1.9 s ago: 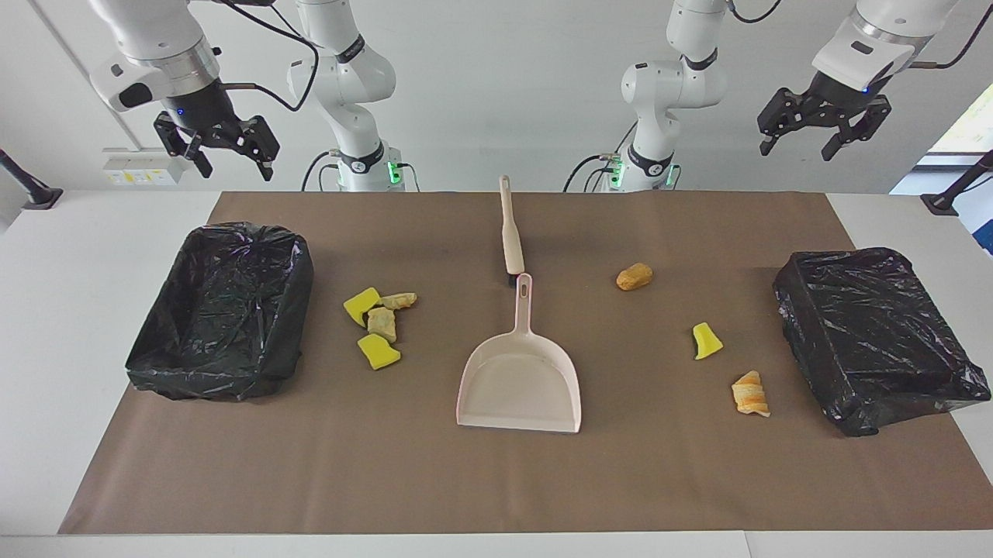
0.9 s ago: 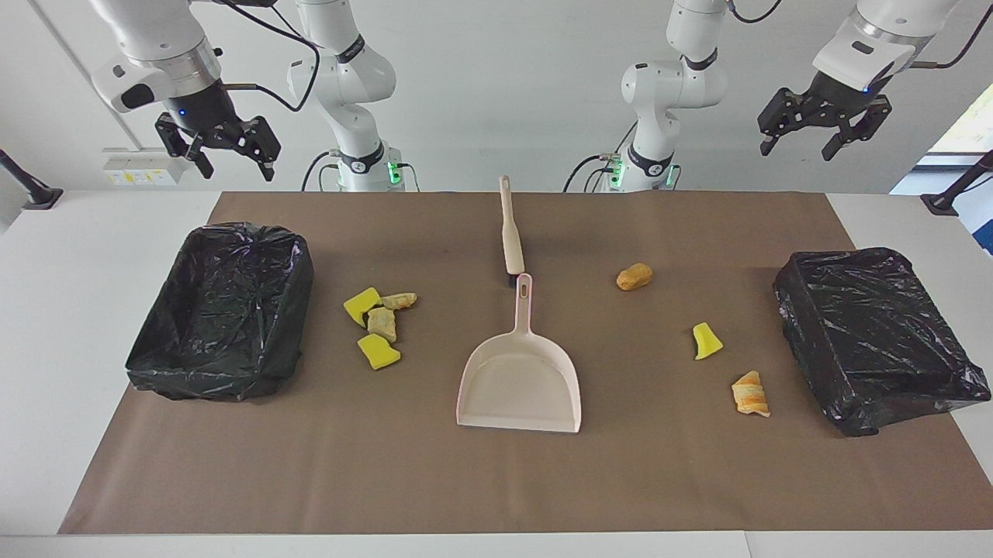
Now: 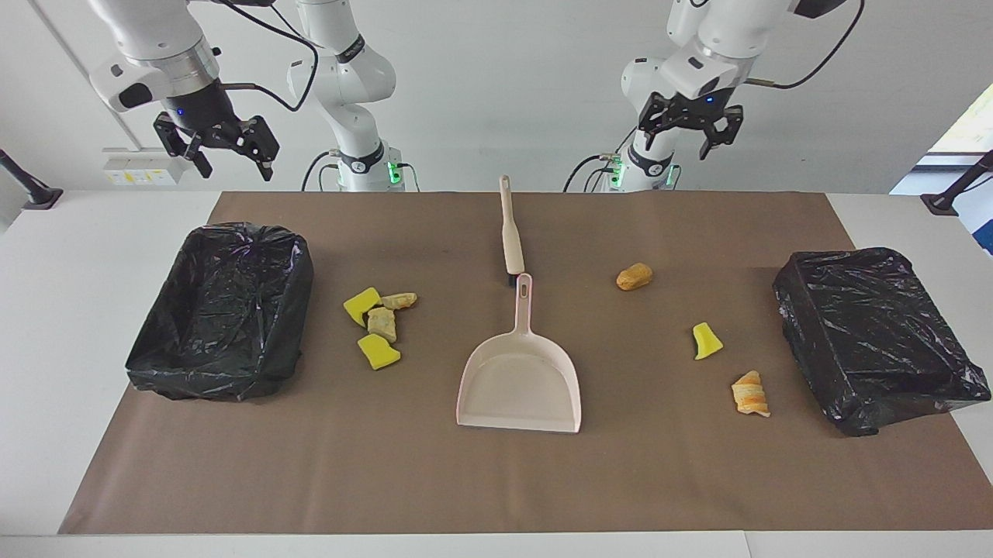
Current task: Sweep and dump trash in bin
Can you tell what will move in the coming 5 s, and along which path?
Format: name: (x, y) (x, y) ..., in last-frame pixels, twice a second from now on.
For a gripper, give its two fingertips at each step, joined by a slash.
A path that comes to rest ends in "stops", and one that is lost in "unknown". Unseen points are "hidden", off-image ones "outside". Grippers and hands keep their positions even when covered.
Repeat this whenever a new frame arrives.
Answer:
beige hand brush: (511, 236) (511, 236) (511, 236) (511, 236) (511, 237) (574, 239) (655, 293) (757, 355) (791, 382) (762, 353) (721, 313)
yellow-green sponge piece: (706, 341) (706, 341) (706, 341) (706, 341) (706, 341) (706, 341) (706, 341) (706, 341) (706, 341) (695, 336) (663, 320)
striped croissant piece: (749, 394) (749, 394) (749, 394) (749, 394) (749, 394) (749, 394) (749, 394) (749, 394) (749, 394) (730, 364) (692, 323)
robot's left gripper: (654, 147)/(704, 155) (536, 179)/(578, 186) (487, 201)/(524, 206) (493, 204)/(515, 207) (509, 205)/(519, 206) (568, 202)/(579, 202) (648, 253)/(660, 254) (750, 308)/(764, 311) (806, 343)/(821, 347) (776, 309)/(789, 314) (730, 267)/(741, 273)
robot's right gripper: (211, 175)/(267, 177) (218, 177)/(272, 180) (219, 178)/(274, 180) (221, 178)/(275, 180) (221, 177)/(275, 179) (234, 176)/(287, 179) (307, 192)/(358, 199) (403, 243)/(452, 253) (471, 280)/(517, 288) (503, 301)/(545, 306) (502, 295)/(544, 298)

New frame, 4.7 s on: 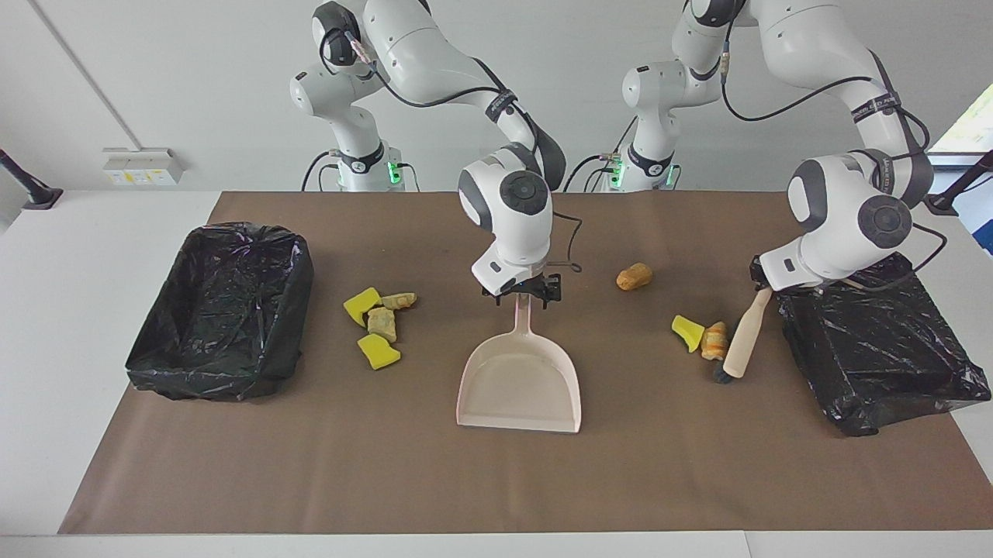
pink dustpan: (520, 372) (520, 372) (517, 372) (514, 375) (486, 352) (496, 315) (500, 287) (516, 278) stops
beige hand brush: (746, 332) (701, 299) (708, 288) (720, 276) (697, 256) (698, 263) (702, 269) (676, 272) (632, 272) (625, 271) (615, 268)
brown bread roll: (635, 276) (635, 276) (635, 276) (635, 276) (635, 276) (635, 276) (635, 276) (635, 276) (611, 280) (607, 281) (593, 278)
yellow-green sponge piece: (687, 332) (644, 312) (644, 312) (644, 312) (644, 312) (644, 312) (644, 312) (635, 313) (600, 314) (592, 315) (578, 310)
striped croissant piece: (715, 341) (675, 310) (675, 311) (675, 312) (675, 312) (675, 312) (675, 312) (663, 316) (627, 322) (619, 322) (607, 320)
robot's left gripper: (759, 287)/(770, 293) (714, 258)/(725, 263) (700, 245)/(713, 246) (708, 239)/(720, 238) (673, 218)/(684, 214) (667, 229)/(677, 225) (681, 238)/(691, 235) (660, 242)/(670, 239) (612, 237)/(623, 236) stops
robot's right gripper: (500, 303)/(543, 306) (502, 295)/(542, 297) (512, 303)/(531, 304) (512, 304)/(527, 305) (451, 279)/(467, 275) (433, 256)/(444, 247) (425, 269)/(430, 257) (450, 264)/(452, 252) (458, 268)/(460, 257) stops

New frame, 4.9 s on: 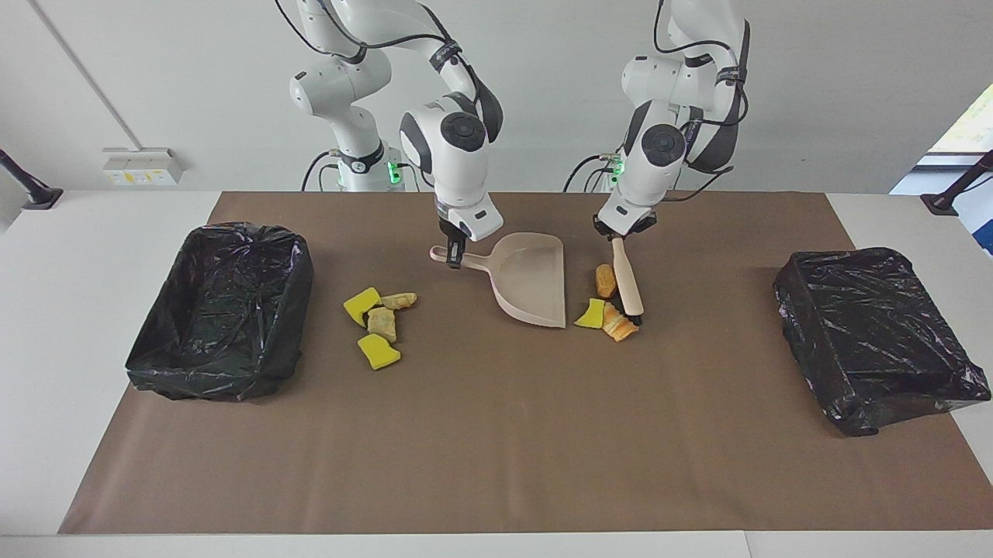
pink dustpan: (520, 274) (522, 273) (523, 273) (523, 273) (523, 276) (507, 285) (412, 278) (322, 270) (240, 249) (172, 242) (136, 254)
beige hand brush: (625, 271) (590, 261) (567, 250) (573, 243) (610, 256) (611, 256) (562, 233) (541, 222) (535, 221) stops
brown bread roll: (605, 281) (562, 273) (531, 268) (524, 268) (523, 270) (503, 277) (413, 268) (327, 261) (244, 241) (175, 232) (142, 243)
yellow-green sponge piece: (591, 315) (545, 298) (519, 288) (520, 287) (518, 290) (493, 299) (396, 291) (305, 284) (223, 262) (155, 251) (120, 263)
striped croissant piece: (618, 322) (581, 315) (557, 309) (554, 308) (552, 312) (527, 324) (417, 324) (317, 318) (235, 293) (214, 259) (254, 275)
robot's left gripper: (609, 239)/(620, 238) (592, 237)/(603, 237) (558, 217)/(569, 219) (566, 200)/(578, 201) (596, 216)/(607, 216) (595, 216)/(606, 215) (549, 197)/(560, 196) (525, 190)/(535, 188) (523, 187)/(533, 187) (522, 189)/(536, 188) (520, 199)/(555, 199)
robot's right gripper: (456, 268)/(458, 256) (462, 263)/(464, 252) (461, 264)/(463, 252) (461, 264)/(463, 252) (460, 265)/(462, 254) (430, 265)/(435, 254) (334, 247)/(344, 235) (240, 242)/(252, 229) (160, 221)/(171, 209) (70, 202)/(83, 192) (33, 212)/(46, 202)

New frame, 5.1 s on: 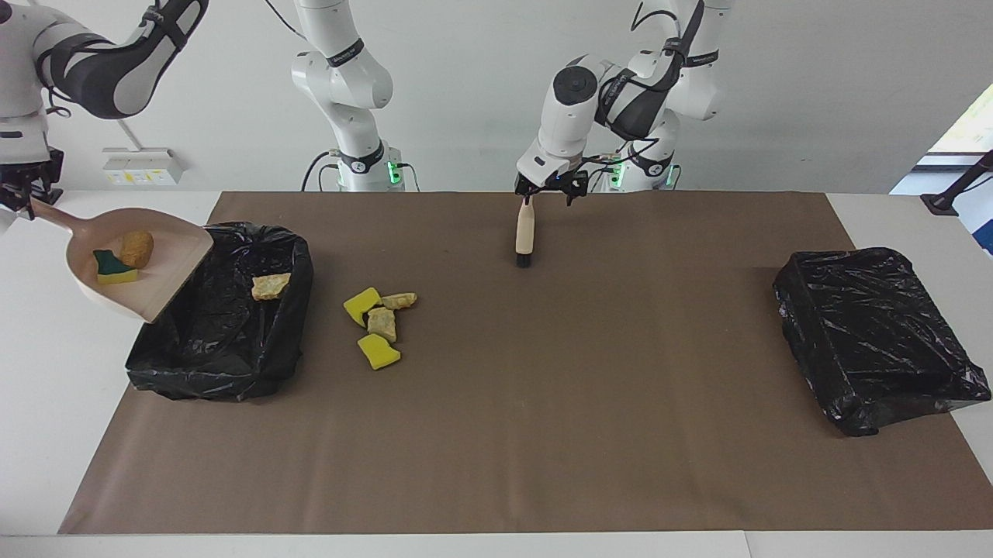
pink dustpan: (129, 259) (127, 262) (131, 249) (134, 233) (209, 243) (280, 271) (361, 309) (454, 338) (529, 363) (544, 373) (543, 374)
brown bread roll: (137, 248) (195, 256) (205, 271) (206, 286) hidden (206, 288) stops
yellow-green sponge piece: (113, 268) (151, 275) (181, 288) (210, 302) hidden (214, 304) stops
robot's left gripper: (529, 203)/(568, 204) (620, 192)/(667, 196) (696, 161)/(749, 166) (715, 172)/(770, 176) (725, 155)/(782, 160) (727, 158)/(783, 163) (728, 164)/(785, 168) (729, 162)/(786, 166) (736, 163)/(793, 166) (735, 168)/(791, 172) (730, 177)/(787, 180)
robot's right gripper: (28, 216)/(41, 206) (19, 220)/(30, 208) (15, 226)/(24, 212) (20, 194)/(29, 180) (112, 171)/(127, 161) (224, 190)/(243, 186) (340, 228)/(358, 227) (459, 262)/(475, 263) (538, 293)/(553, 293) (536, 304)/(551, 305) (526, 300)/(560, 300)

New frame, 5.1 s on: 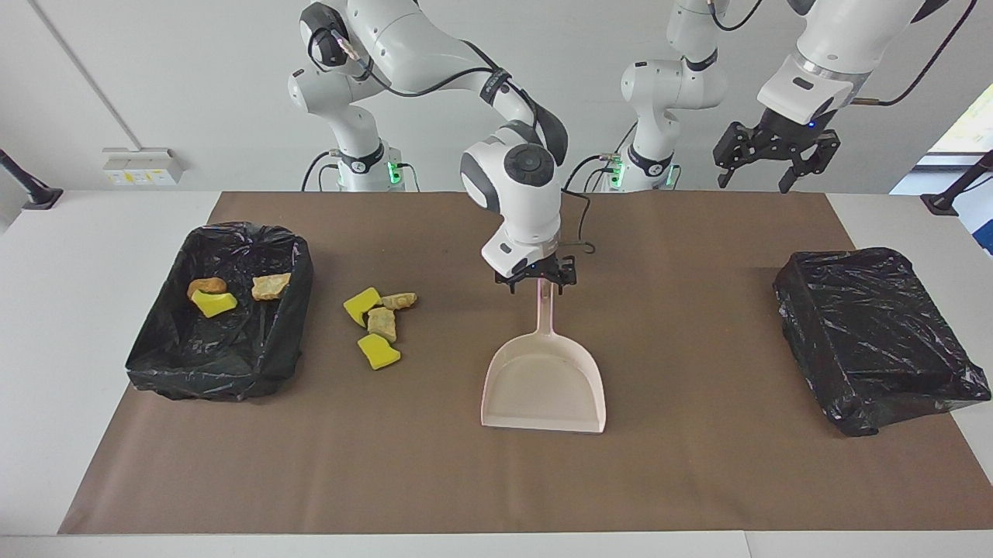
pink dustpan: (543, 374) (543, 374) (543, 374) (543, 374) (543, 374) (543, 374) (543, 376) (552, 358) (549, 332) (528, 305) (525, 295)
beige hand brush: hidden (526, 220) (526, 220) (526, 220) (526, 220) (522, 221) (491, 216) (419, 234) (358, 267) (371, 285) (406, 283)
yellow sponge piece: (362, 304) (362, 304) (362, 304) (362, 304) (362, 304) (362, 304) (362, 304) (362, 304) (363, 304) (375, 302) (416, 296)
small flat bread piece: (399, 301) (399, 301) (399, 301) (399, 301) (399, 301) (399, 301) (399, 301) (399, 301) (399, 301) (409, 297) (446, 295)
pale bread chunk: (382, 322) (382, 322) (382, 322) (382, 322) (382, 322) (382, 322) (382, 322) (382, 322) (382, 322) (396, 320) (432, 319)
robot's left gripper: (725, 185)/(782, 189) (677, 230)/(733, 238) (600, 274)/(651, 284) (532, 285)/(575, 293) (529, 302)/(571, 310) (539, 314)/(565, 319) (550, 319)/(564, 322) (576, 304)/(589, 311) (590, 282)/(600, 291) (567, 259)/(574, 269) (573, 262)/(580, 272)
robot's right gripper: (515, 290)/(557, 292) (495, 209)/(539, 209) (501, 181)/(539, 183) (511, 187)/(546, 190) (513, 187)/(546, 189) (524, 191)/(533, 192) (499, 182)/(509, 184) (423, 188)/(434, 190) (339, 226)/(351, 228) (358, 248)/(370, 249) (404, 245)/(415, 244)

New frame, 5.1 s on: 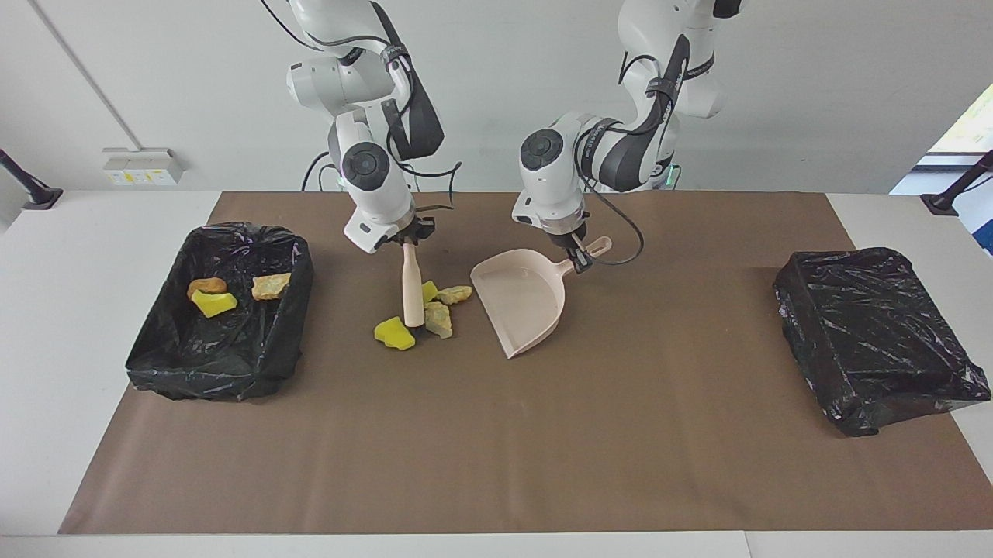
beige hand brush: (411, 282) (374, 293) (335, 310) (349, 317) (396, 305) (420, 296) (400, 304) (461, 294) (496, 273) (483, 266) (464, 263)
yellow sponge piece: (424, 295) (391, 317) (354, 346) (368, 340) (417, 328) (450, 319) (447, 323) (483, 309) (516, 292) (497, 302) (473, 316)
yellow sponge piece: (394, 333) (385, 337) (377, 341) (389, 338) (435, 336) (472, 335) (472, 335) (502, 330) (532, 318) stops
small flat bread piece: (453, 295) (454, 295) (455, 296) (455, 296) (458, 292) (462, 288) (462, 288) (479, 279) (496, 264) (497, 268) (496, 276)
pale bread chunk: (438, 319) (437, 319) (436, 319) (436, 319) (458, 314) (479, 308) (479, 308) (505, 295) (532, 281) (531, 284) (524, 288)
robot's right gripper: (404, 243)/(414, 242) (336, 243)/(349, 242) (317, 266)/(330, 264) (320, 279)/(333, 278) (397, 265)/(408, 263) (384, 252)/(396, 249) (371, 267)/(383, 264) (444, 260)/(455, 257) (484, 237)/(494, 233) (459, 221)/(469, 216) (425, 228)/(436, 223)

